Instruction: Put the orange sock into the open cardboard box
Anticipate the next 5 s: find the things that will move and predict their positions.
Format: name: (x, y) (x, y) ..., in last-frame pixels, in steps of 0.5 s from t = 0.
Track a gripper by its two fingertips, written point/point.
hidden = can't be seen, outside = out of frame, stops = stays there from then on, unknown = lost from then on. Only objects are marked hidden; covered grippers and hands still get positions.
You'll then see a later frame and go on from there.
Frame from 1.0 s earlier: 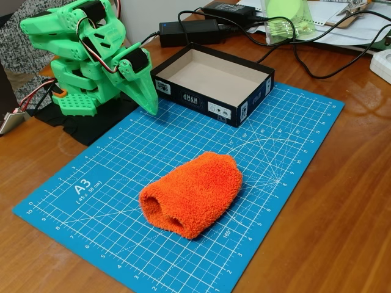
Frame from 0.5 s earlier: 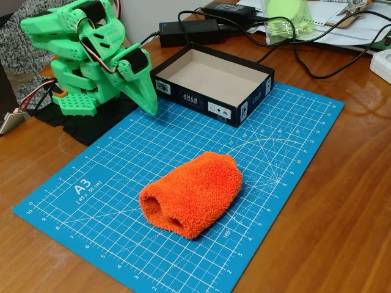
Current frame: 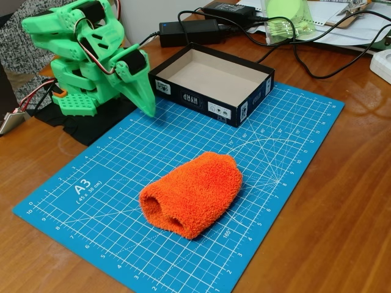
orange sock: (191, 194) (191, 194) (191, 194) (195, 196) (203, 175) (231, 61) (218, 35) (216, 60) (221, 84) stops
gripper: (154, 114)/(154, 114) (158, 128)/(158, 128) (173, 160)/(183, 155) (170, 193)/(192, 193) (186, 204)/(187, 205) (237, 45)/(238, 44) (212, 27)/(213, 26) (212, 48)/(216, 44) (215, 45)/(231, 30) (176, 83)/(177, 82) (164, 110)/(164, 109)

